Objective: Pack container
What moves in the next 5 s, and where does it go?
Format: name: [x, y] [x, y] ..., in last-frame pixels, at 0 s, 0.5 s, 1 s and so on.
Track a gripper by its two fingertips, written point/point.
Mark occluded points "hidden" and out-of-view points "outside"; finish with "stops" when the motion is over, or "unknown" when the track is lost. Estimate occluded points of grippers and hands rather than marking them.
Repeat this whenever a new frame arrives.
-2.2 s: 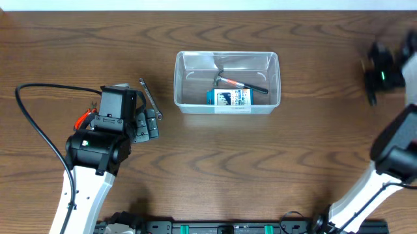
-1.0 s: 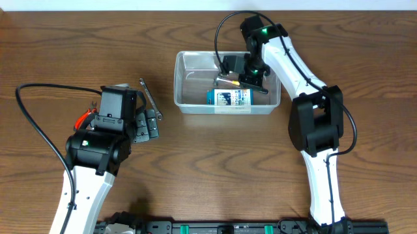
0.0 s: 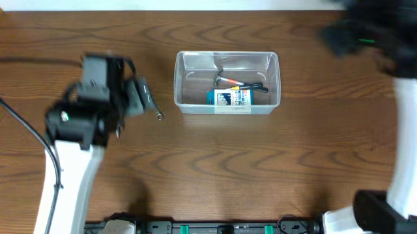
robot's left gripper: [102, 95]/[141, 84] [124, 88]/[155, 77] [135, 97]/[163, 89] [141, 102]/[167, 95] [139, 102]/[164, 95] [147, 100]/[155, 97] [151, 99]/[152, 99] [151, 99]/[151, 99] [178, 52]/[179, 52] [220, 63]/[220, 64] [218, 82]/[219, 85]
robot's right gripper: [331, 33]/[373, 3] [386, 50]/outside [379, 50]/outside stops

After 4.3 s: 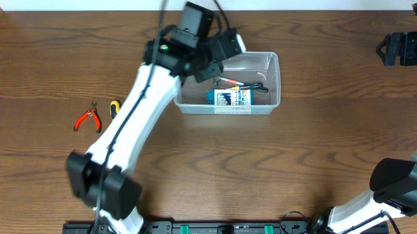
robot's left gripper: [215, 55]/[216, 55] [219, 79]/[219, 80] [217, 79]/[219, 89] [186, 40]/[203, 68] [54, 82]/[97, 83] [90, 105]/[122, 106] [100, 111]/[128, 112] [105, 115]/[132, 115] [106, 117]/[134, 117] [107, 120]/[135, 118] [112, 123]/[130, 121]

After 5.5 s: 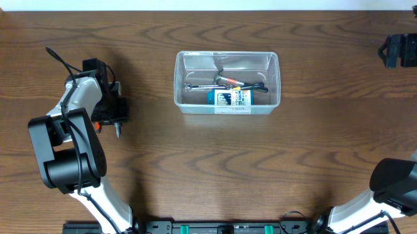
stubby yellow and black screwdriver: [116, 117] [117, 117] [117, 117] [113, 96] hidden hidden [223, 88] stops
robot's left gripper: [116, 123]/[126, 122] [118, 122]/[123, 122] [118, 121]/[123, 121] [112, 96]/[117, 97] [197, 45]/[200, 50] [219, 83]/[220, 87] [213, 74]/[223, 98] [160, 51]/[186, 76] [39, 106]/[77, 96] [71, 124]/[101, 115] [90, 118]/[118, 111]
robot's right gripper: [381, 51]/outside [381, 51]/outside [381, 51]/outside [380, 51]/outside [375, 50]/[415, 48] [374, 50]/[415, 48] [374, 50]/[415, 48] [375, 50]/[415, 48] [375, 50]/[415, 47] [374, 50]/[414, 48] [373, 54]/[412, 52]

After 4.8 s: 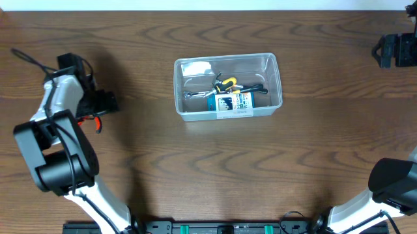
red-handled pliers: [89, 118] [89, 118] [89, 118] [89, 117] [90, 116] [110, 100] [140, 74] [171, 48] hidden [203, 89] [203, 89]
robot's left gripper: [86, 117]/[114, 110] [90, 117]/[118, 110] [91, 117]/[119, 108] [95, 116]/[112, 110] [100, 114]/[106, 112] [103, 113]/[104, 113] [107, 110]/[107, 110] [173, 49]/[174, 50] [208, 83]/[209, 84] [202, 78]/[210, 100] [182, 47]/[199, 77]
robot's right gripper: [373, 52]/[413, 50] [372, 55]/[412, 53] [372, 55]/[411, 54] [372, 55]/[411, 54] [372, 55]/[412, 54] [372, 55]/[412, 54] [370, 59]/[409, 58] [370, 58]/[409, 57] [369, 58]/[408, 58] [369, 58]/[407, 58] [335, 32]/[373, 22]

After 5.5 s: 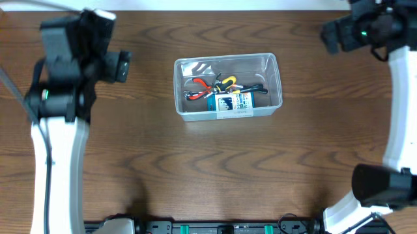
robot's left gripper: [79, 42]/[120, 55] [80, 104]/[123, 109] [86, 129]/[128, 131] [91, 137]/[131, 140] [101, 159]/[138, 163] [102, 162]/[138, 167] [102, 162]/[138, 167] [102, 162]/[138, 167] [102, 162]/[138, 167] [111, 123]/[150, 132] [123, 123]/[159, 132]
robot's right gripper: [325, 37]/[364, 24] [329, 98]/[372, 87] [318, 156]/[359, 146] [315, 166]/[355, 157] [319, 164]/[363, 154] [298, 130]/[339, 119] [304, 132]/[342, 128] stops

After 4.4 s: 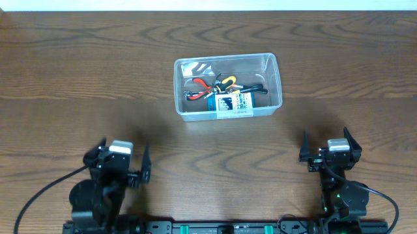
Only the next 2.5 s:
robot's left gripper: [108, 136]/[146, 144] [121, 122]/[158, 131] [125, 129]/[159, 134] stops

